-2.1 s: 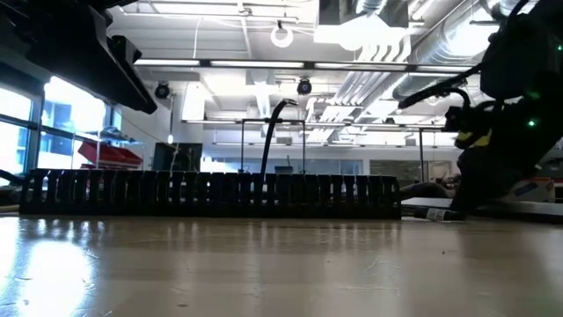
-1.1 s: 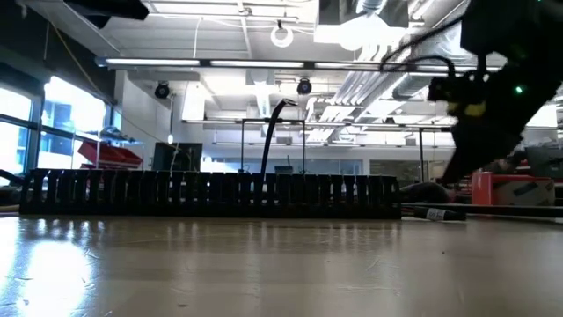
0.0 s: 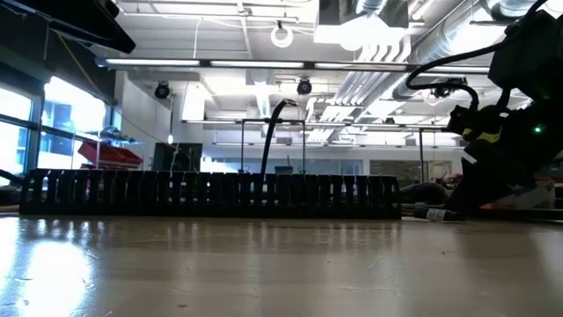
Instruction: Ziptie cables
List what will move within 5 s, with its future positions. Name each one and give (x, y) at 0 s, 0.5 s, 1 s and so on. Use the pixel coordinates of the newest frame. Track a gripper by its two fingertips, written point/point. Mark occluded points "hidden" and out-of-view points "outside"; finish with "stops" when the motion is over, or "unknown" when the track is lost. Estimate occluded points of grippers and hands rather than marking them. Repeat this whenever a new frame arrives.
long black duct cover: (498, 213) (497, 210) (496, 209) (496, 209) (496, 210) (497, 212) (498, 214) (499, 214) (499, 215) (498, 215) (457, 187)
robot's left gripper: (132, 45)/(119, 33) (132, 39)/(120, 27) (132, 40)/(120, 28) (132, 40)/(119, 27) (133, 38)/(120, 26) (133, 36)/(120, 23) (134, 33)/(121, 20) (148, 42)/(139, 30) (182, 63)/(179, 57) (216, 74)/(218, 71) (209, 65)/(211, 59)
robot's right gripper: (455, 229)/(462, 223) (430, 201)/(433, 197) (408, 166)/(409, 165) (488, 190)/(498, 180) (496, 225)/(512, 221) (489, 222)/(498, 221) (470, 207)/(473, 209) (441, 169)/(441, 171) (425, 221)/(433, 210) (427, 232)/(436, 228) (420, 215)/(429, 214)

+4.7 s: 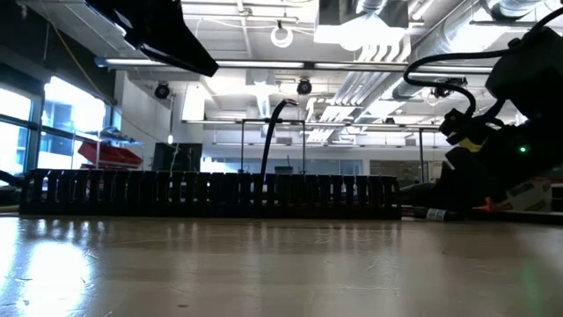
long black duct cover: (498, 215) (429, 168) (361, 121) (295, 89) (239, 115) (206, 132) (207, 135) (208, 138) (214, 137) (210, 135) (213, 140)
black zip tie: (267, 143) (267, 143) (267, 143) (267, 143) (267, 143) (268, 142) (270, 142) (272, 141) (273, 140) (275, 137) (277, 136)
robot's left gripper: (216, 72)/(218, 69) (207, 58)/(209, 51) (203, 22)/(204, 13) (147, 10)/(147, 10) (82, 86)/(82, 86) (58, 131)/(58, 131) (56, 163)/(56, 163) (56, 157)/(56, 157) (70, 152)/(70, 152) (72, 152)/(72, 152) (63, 154)/(63, 154)
robot's right gripper: (425, 229)/(434, 226) (410, 191)/(418, 193) (371, 121)/(370, 131) (248, 85)/(247, 95) (168, 132)/(179, 140) (164, 131)/(177, 143) (166, 152)/(180, 162) (163, 141)/(176, 153) (168, 142)/(181, 154) (163, 138)/(177, 150) (171, 146)/(184, 155)

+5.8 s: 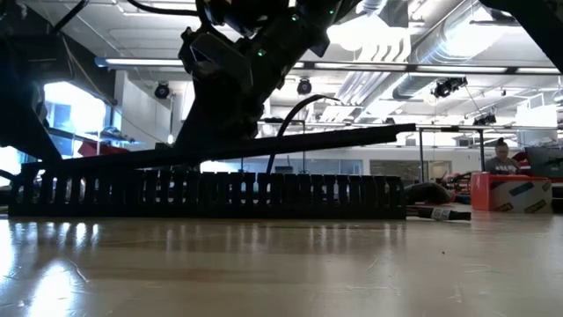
black slotted cable duct: (207, 195) (197, 194) (196, 194) (199, 194) (204, 196) (209, 197) (218, 197) (227, 197) (238, 196) (256, 196) (266, 195)
long black duct cover: (218, 150) (203, 140) (196, 154) (201, 155) (203, 161) (206, 166) (216, 168) (226, 169) (238, 171) (256, 172) (266, 174)
black zip tie: (281, 134) (273, 133) (274, 132) (274, 132) (282, 191) (294, 239) (321, 244) (348, 249) (386, 252) (440, 245) (391, 230)
cable bundle with white label: (234, 205) (226, 205) (226, 205) (229, 205) (238, 207) (247, 209) (252, 208) (257, 208) (264, 208) (271, 206) (261, 204)
robot's left gripper: (55, 162)/(55, 162) (64, 134)/(64, 134) (51, 162)/(51, 162) (56, 161)/(56, 161) (61, 173)/(61, 173) (123, 120)/(123, 120) (154, 169)/(154, 169) (159, 181)/(159, 181) (215, 129)/(215, 129) (235, 179)/(235, 179) (199, 91)/(199, 91)
robot's right gripper: (178, 151)/(189, 160) (161, 135)/(173, 146) (161, 154)/(173, 163) (162, 155)/(174, 164) (168, 158)/(173, 163) (176, 135)/(176, 135) (273, 128)/(273, 128) (318, 174)/(318, 174) (300, 115)/(300, 115) (349, 195)/(349, 195) (330, 165)/(330, 165)

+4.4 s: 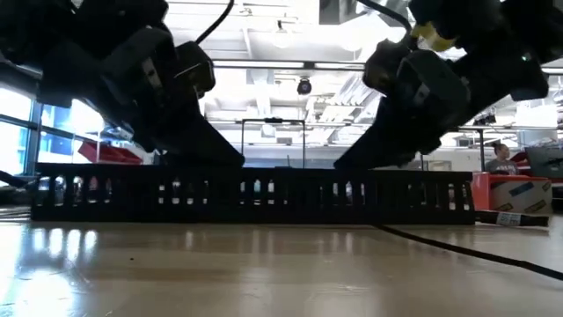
black slotted cable duct: (253, 196) (266, 195) stops
long black duct cover: (253, 172) (266, 174) stops
black zip tie: (452, 248) (390, 230) (394, 230) stops
cable bundle with white label: (274, 207) (260, 204) stops
robot's left gripper: (231, 191)/(231, 191) (202, 115)/(202, 115) (163, 43)/(163, 43) (141, 69)/(141, 69) (133, 98)/(133, 98) (137, 108)/(137, 108) stops
robot's right gripper: (344, 193)/(344, 193) (333, 182)/(333, 182) (380, 66)/(380, 66) (434, 73)/(434, 73) (449, 61)/(449, 61) (450, 60)/(450, 60) (449, 72)/(449, 72) stops

